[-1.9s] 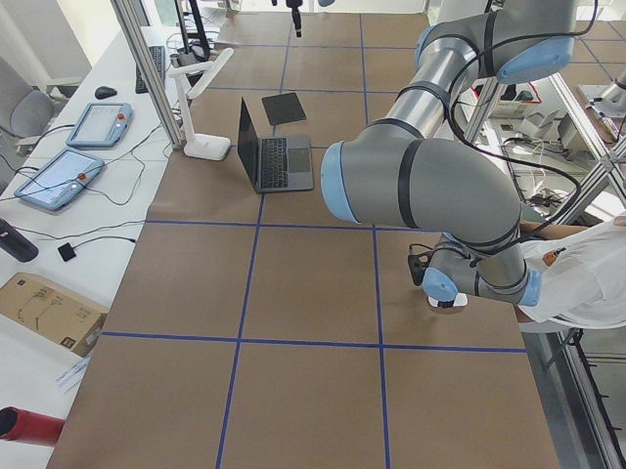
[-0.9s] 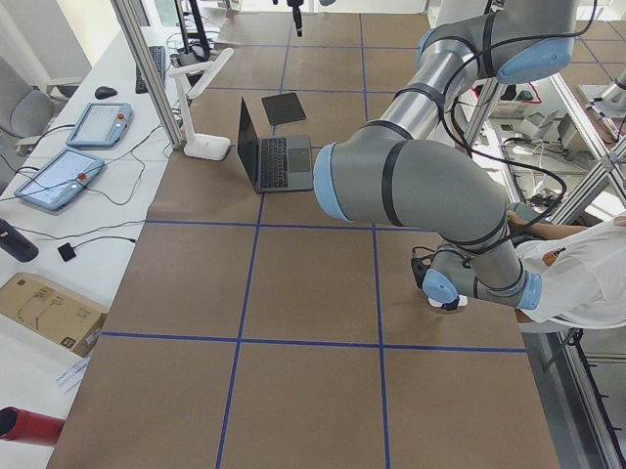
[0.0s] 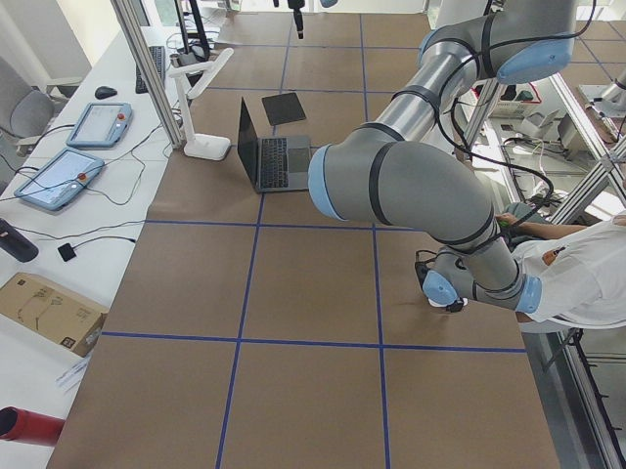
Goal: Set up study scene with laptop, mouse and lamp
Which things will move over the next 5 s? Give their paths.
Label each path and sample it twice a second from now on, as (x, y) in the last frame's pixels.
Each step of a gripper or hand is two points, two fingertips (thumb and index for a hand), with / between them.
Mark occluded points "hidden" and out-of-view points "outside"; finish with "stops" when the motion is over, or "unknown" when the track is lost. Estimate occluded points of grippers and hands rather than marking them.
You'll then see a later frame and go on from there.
white computer mouse: (448, 300) (448, 300) (445, 298) (437, 293) (428, 287) (415, 269) (401, 252) (385, 232) (364, 201) (348, 174) (332, 147)
robot's left gripper: (448, 309)/(441, 287) (449, 307)/(443, 288) (448, 306)/(443, 289) (439, 300)/(434, 282) (426, 291)/(420, 274) (416, 276)/(411, 259) (406, 261)/(402, 244) (383, 236)/(379, 221) (365, 206)/(360, 192) (353, 174)/(349, 161) (338, 150)/(335, 138)
robot's right gripper: (301, 40)/(299, 32) (301, 41)/(300, 33) (302, 42)/(300, 35) (302, 43)/(301, 36) (303, 45)/(302, 38) (303, 47)/(301, 39) (300, 50)/(299, 42) stops

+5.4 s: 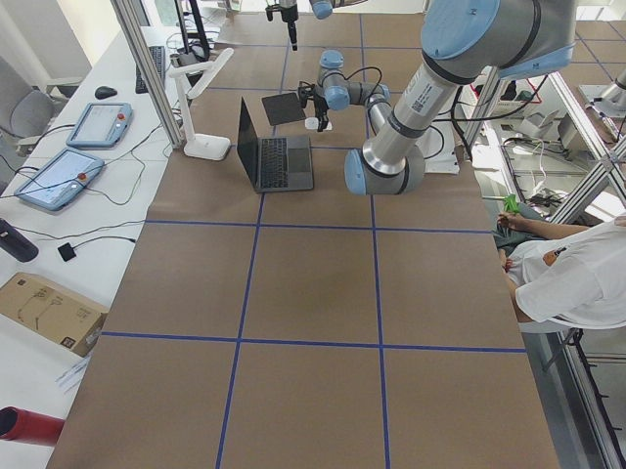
white computer mouse: (318, 124) (296, 113) (291, 110) (287, 108) (287, 109) (286, 110) stops
hand on the left: (511, 261)/(502, 249) (511, 261)/(502, 249) (511, 261)/(502, 249) (511, 261)/(502, 249) (511, 261)/(502, 249) (511, 260)/(502, 249) (511, 259)/(502, 248) (511, 258)/(502, 247) (517, 237)/(507, 231) (525, 207)/(514, 207) outside
robot's left gripper: (319, 131)/(316, 121) (297, 121)/(296, 111) (290, 115)/(290, 106) (288, 114)/(287, 105) (287, 116)/(286, 107) (287, 116)/(286, 106) (287, 115)/(286, 103) (281, 105)/(280, 93) (287, 121)/(287, 107) (283, 168)/(289, 152) (257, 244)/(270, 225)
robot's right gripper: (295, 51)/(294, 42) (295, 51)/(293, 42) (294, 50)/(293, 42) (295, 50)/(293, 42) (295, 50)/(294, 42) (295, 51)/(294, 42) (295, 51)/(294, 42) (293, 48)/(292, 40) (290, 46)/(289, 38) (286, 45)/(285, 36) (285, 35)/(284, 26)

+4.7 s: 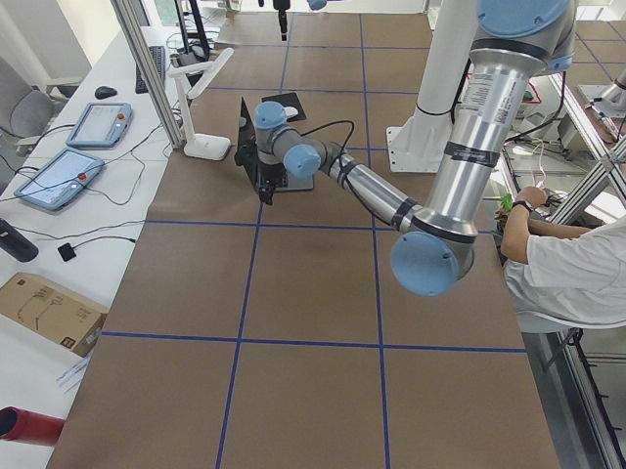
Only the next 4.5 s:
robot's left gripper: (269, 203)/(279, 185) (255, 274)/(269, 250) (258, 302)/(271, 273) (259, 318)/(270, 287) (260, 345)/(270, 311) (266, 352)/(276, 318) (270, 351)/(278, 317) (269, 345)/(277, 310) (271, 341)/(279, 307) (269, 337)/(277, 303)
robot's right gripper: (285, 41)/(283, 32) (292, 32)/(292, 23) (310, 27)/(310, 19) (315, 17)/(315, 10) (313, 16)/(313, 9) (312, 17)/(312, 8) (310, 18)/(312, 10) stops

